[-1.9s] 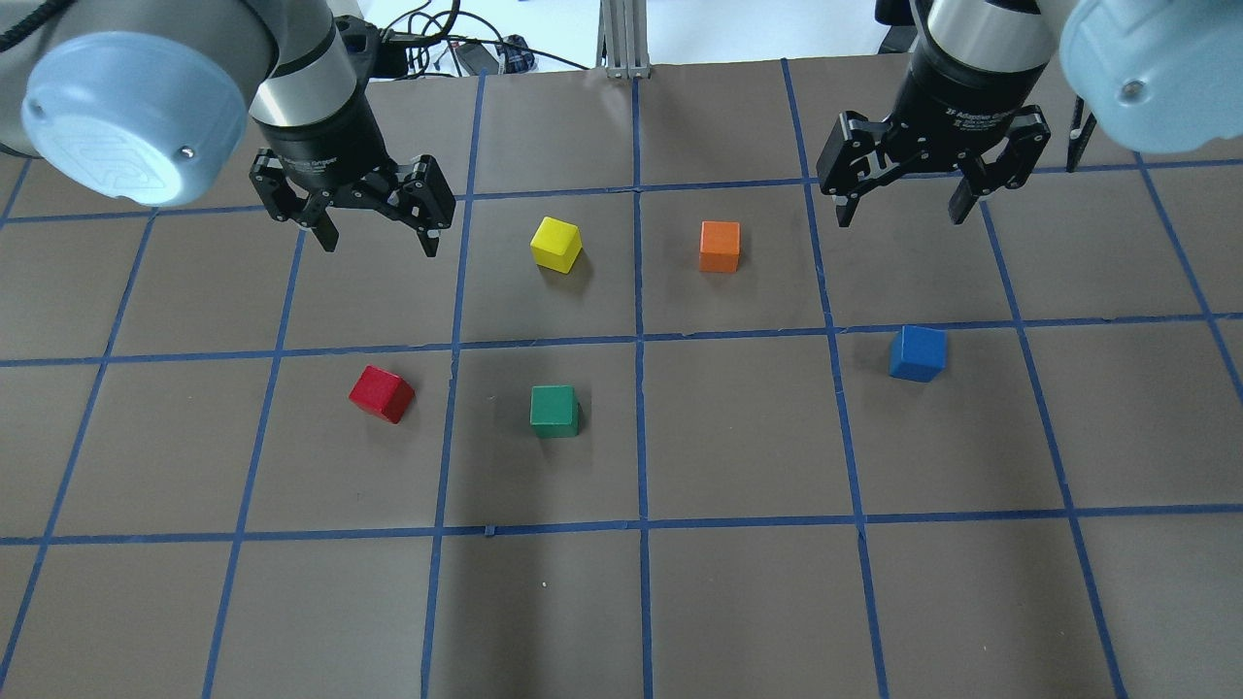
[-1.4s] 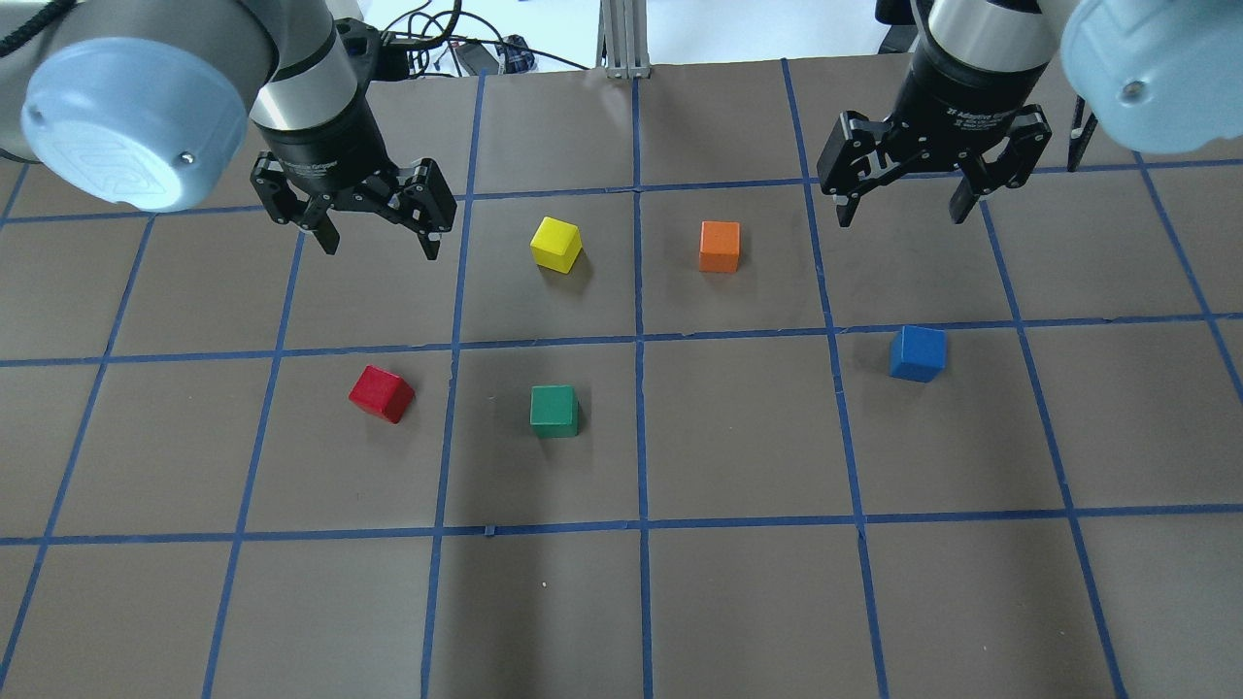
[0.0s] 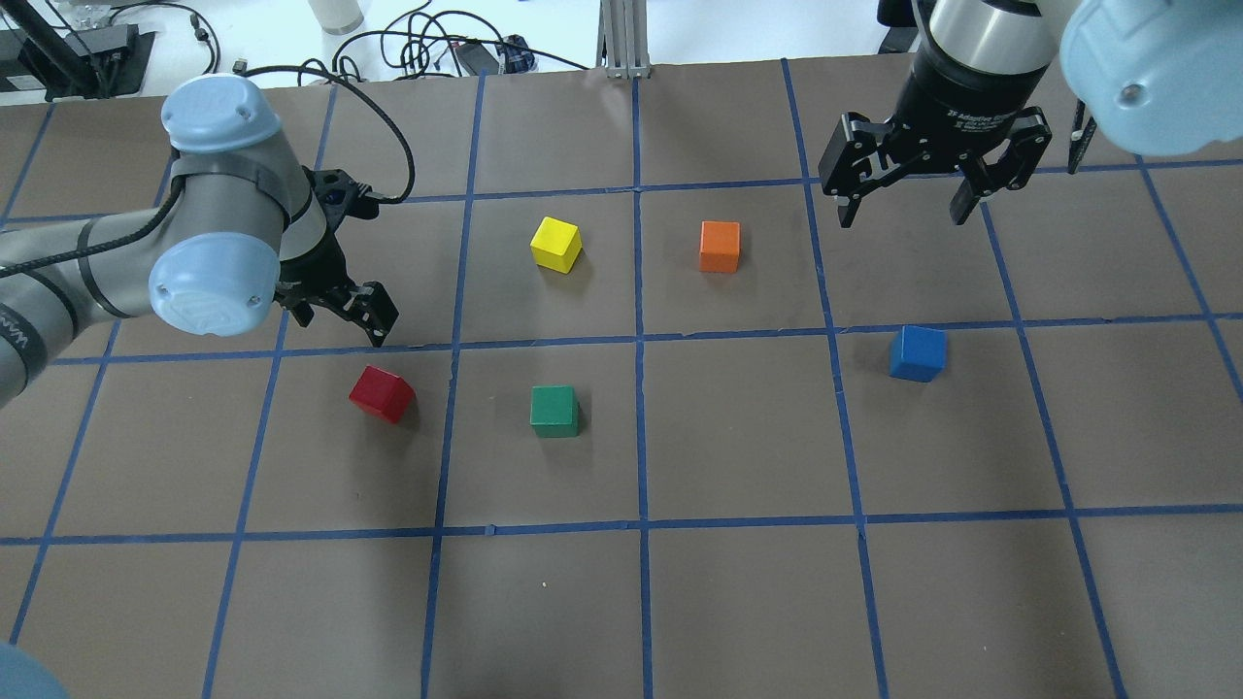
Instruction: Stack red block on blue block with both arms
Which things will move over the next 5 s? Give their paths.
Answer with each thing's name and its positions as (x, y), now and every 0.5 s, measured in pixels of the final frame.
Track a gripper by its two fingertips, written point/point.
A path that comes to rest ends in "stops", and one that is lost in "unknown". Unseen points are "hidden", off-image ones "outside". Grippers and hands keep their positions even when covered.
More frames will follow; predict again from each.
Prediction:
red block: (381, 394) (381, 394) (379, 392) (381, 371) (489, 316) (585, 293) (659, 332) (704, 357) (710, 365) stops
robot's left gripper: (312, 321)/(379, 339) (345, 359)/(406, 382) (353, 379)/(410, 403) (366, 363)/(403, 374) (463, 280)/(504, 281) (587, 289)/(631, 288) (666, 336)/(708, 335) (678, 359)/(721, 357) (618, 333)/(690, 326) (466, 281)/(543, 271) (347, 235)/(429, 231)
robot's right gripper: (849, 220)/(951, 218) (848, 219)/(950, 217) (849, 223)/(951, 221) (848, 223)/(950, 221) (849, 225)/(951, 222) (857, 220)/(960, 219) (859, 222)/(961, 221) (859, 221)/(961, 220) (853, 229)/(954, 228) (828, 274)/(922, 271) (787, 336)/(872, 329)

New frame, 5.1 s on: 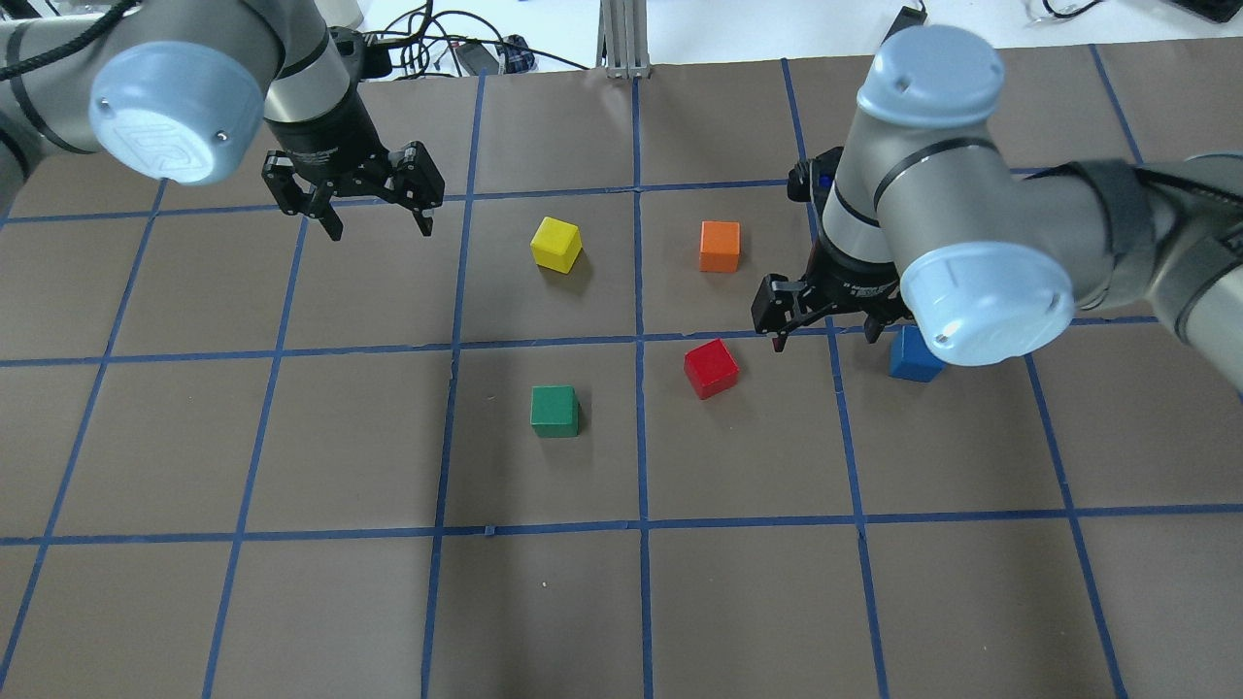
red block: (711, 367) (711, 367) (711, 367) (717, 365) (722, 363) (794, 336) (924, 340) (945, 338) stops
robot's right gripper: (783, 342)/(867, 335) (746, 360)/(822, 351) (709, 377)/(779, 364) (692, 370)/(760, 355) (702, 365)/(744, 357) (775, 331)/(820, 328) (900, 327)/(947, 333) (931, 335)/(978, 341) (931, 325)/(977, 331) stops

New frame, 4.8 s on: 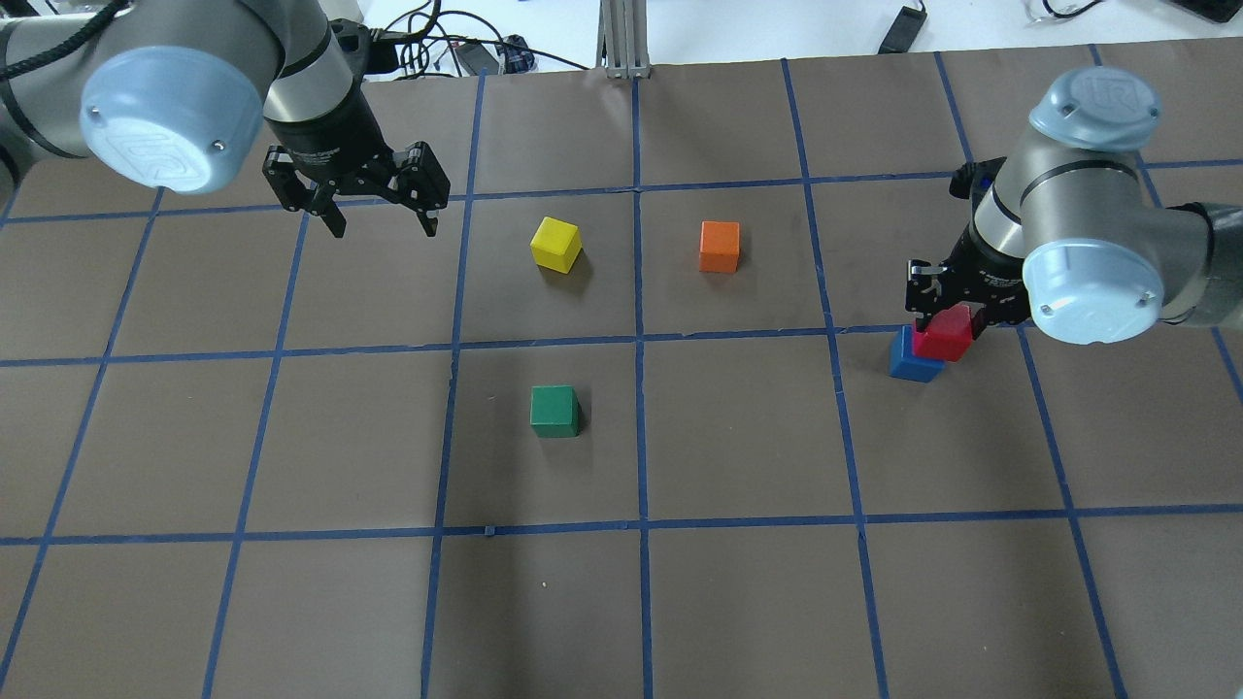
robot's left gripper: (346, 230)/(430, 229) (346, 230)/(430, 229) (346, 230)/(430, 229) (346, 230)/(429, 229) (345, 230)/(429, 229) (345, 230)/(429, 229) (344, 228)/(428, 227) (342, 221)/(427, 220) (332, 181)/(429, 185) (288, 232)/(390, 236) (262, 243)/(360, 247)
robot's right gripper: (925, 323)/(970, 330) (923, 323)/(969, 330) (922, 323)/(967, 329) (921, 323)/(966, 329) (920, 322)/(966, 329) (915, 321)/(972, 328) (925, 296)/(997, 305) (921, 237)/(1017, 242) (873, 197)/(974, 194) (873, 196)/(973, 194) (861, 178)/(960, 179)

